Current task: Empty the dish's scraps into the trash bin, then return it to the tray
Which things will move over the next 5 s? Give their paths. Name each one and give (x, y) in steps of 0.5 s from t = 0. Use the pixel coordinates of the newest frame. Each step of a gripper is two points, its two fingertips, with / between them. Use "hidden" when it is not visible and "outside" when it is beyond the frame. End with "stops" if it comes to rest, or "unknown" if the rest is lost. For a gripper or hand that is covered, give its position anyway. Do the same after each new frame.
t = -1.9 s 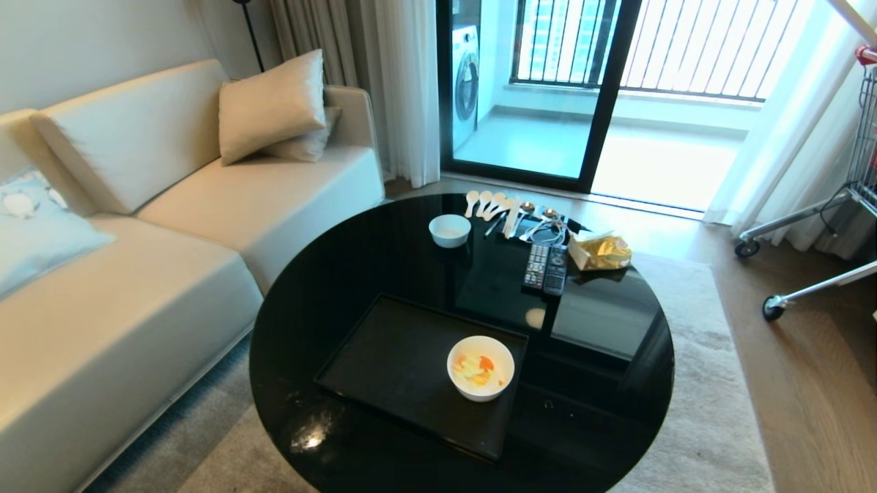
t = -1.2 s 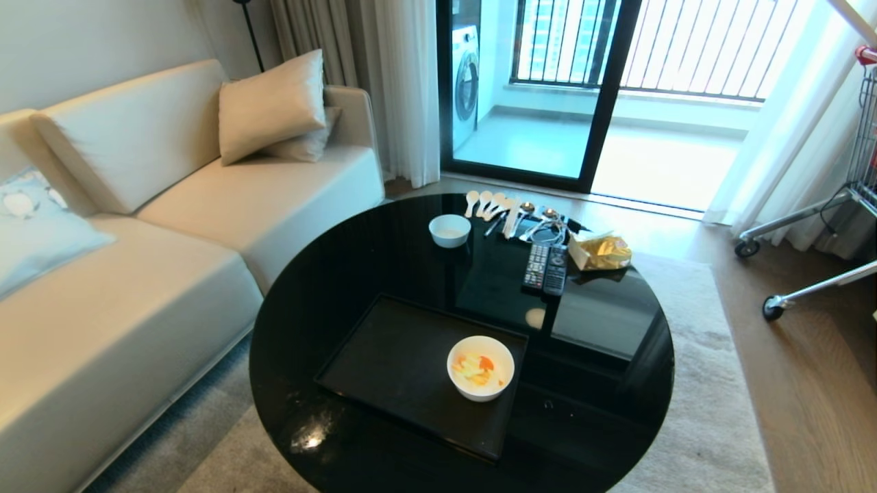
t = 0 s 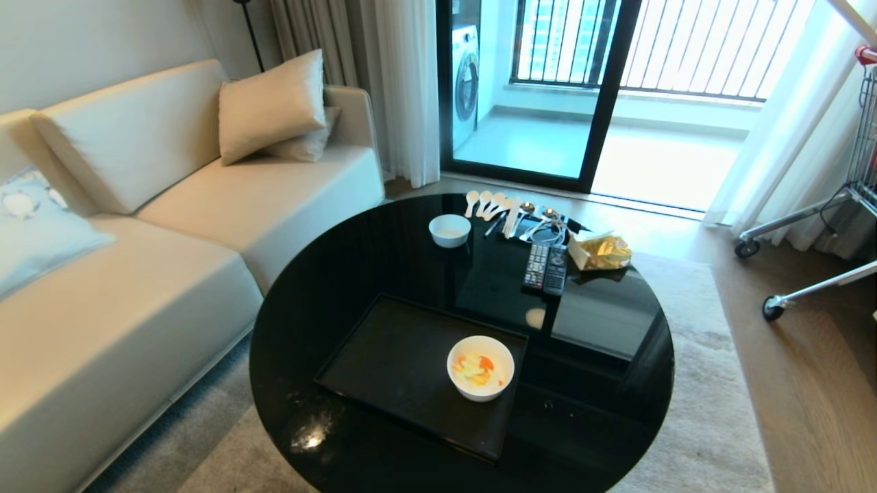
robot's right gripper: outside (857, 399)/(858, 397) (600, 343)/(600, 341) (443, 329)/(444, 328) (447, 337)/(448, 337) (493, 334)/(503, 330) (505, 344)/(542, 330) (500, 365)/(545, 346) (487, 368)/(533, 347) (483, 366)/(530, 346) (494, 355)/(542, 338)

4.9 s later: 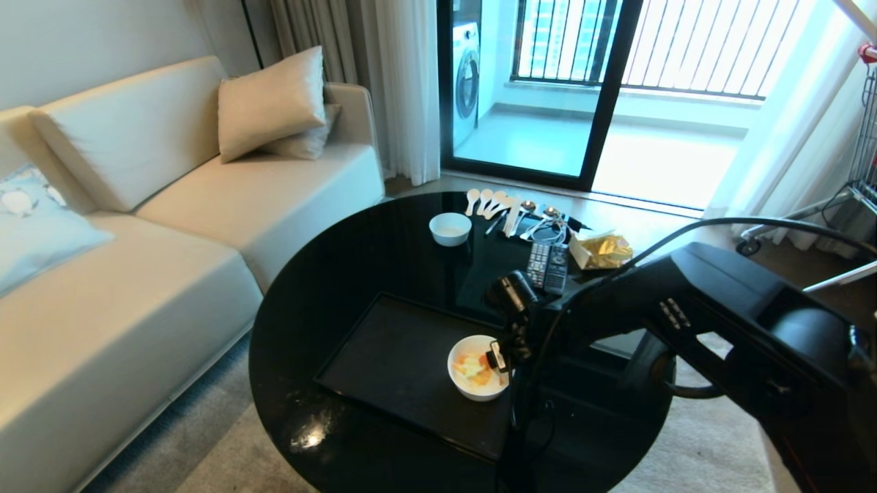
white bowl with food scraps: (481, 368) (483, 367) (486, 364) (492, 356) (492, 358) (504, 363) (534, 358) (585, 361) (669, 388) (749, 416) (779, 442)
robot's right gripper: (492, 357)/(540, 340) (496, 359)/(545, 342) (510, 362)/(539, 352) (519, 361)/(524, 360) (518, 356)/(522, 355) (535, 351)/(537, 350) (564, 354)/(567, 354) (620, 361)/(623, 362) (707, 382)/(711, 383) (806, 436)/(810, 438) (836, 465)/(841, 467)

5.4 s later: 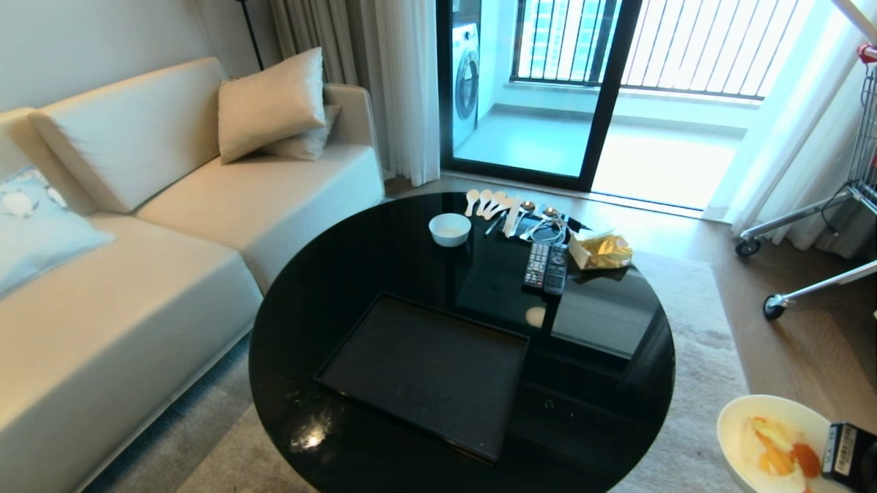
white bowl with food scraps: (787, 452) (796, 467) (801, 475) (805, 481) (807, 486) (808, 487) (808, 489) (805, 486) (799, 483) stops
robot's right gripper: (845, 478)/(850, 480) outside outside outside outside outside outside outside outside stops

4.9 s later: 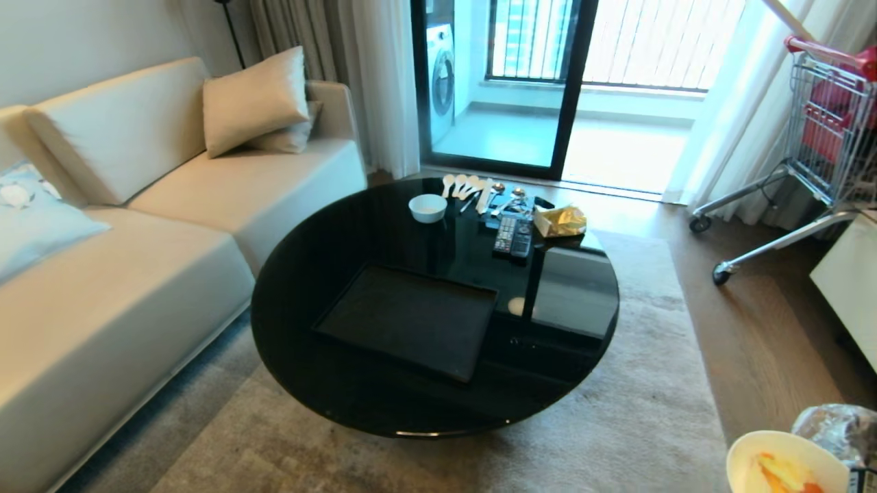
white bowl with food scraps: (796, 483) (796, 483) (798, 484) (802, 486) (802, 489) (803, 490) (805, 490) (808, 492) stops

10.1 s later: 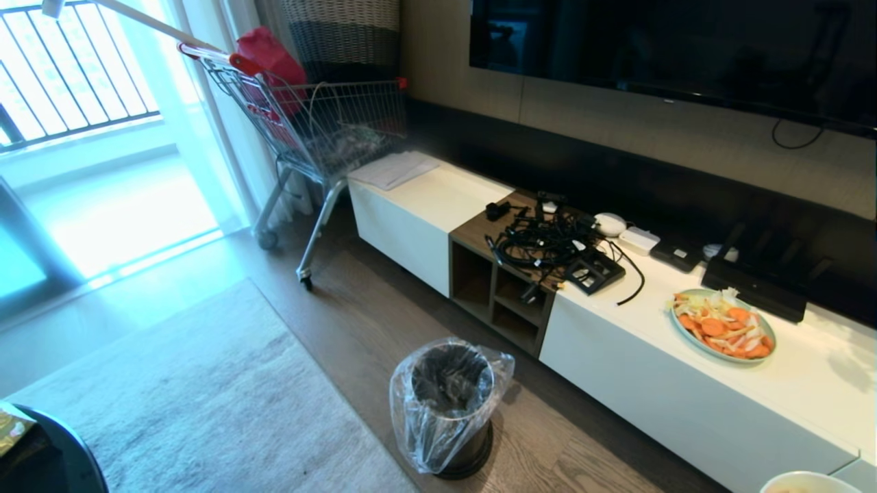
white bowl with food scraps: (814, 492) (813, 492) (803, 485) (775, 457) (726, 423) (678, 394) (638, 365) (614, 346) (580, 322) (517, 305) (497, 301)
robot's right gripper: outside outside outside (823, 460)/(826, 460) (759, 411)/(762, 410) (706, 376)/(709, 375) (666, 344)/(670, 344) (648, 333)/(651, 332) (615, 299)/(618, 299) (540, 284)/(543, 283) (515, 278)/(518, 277)

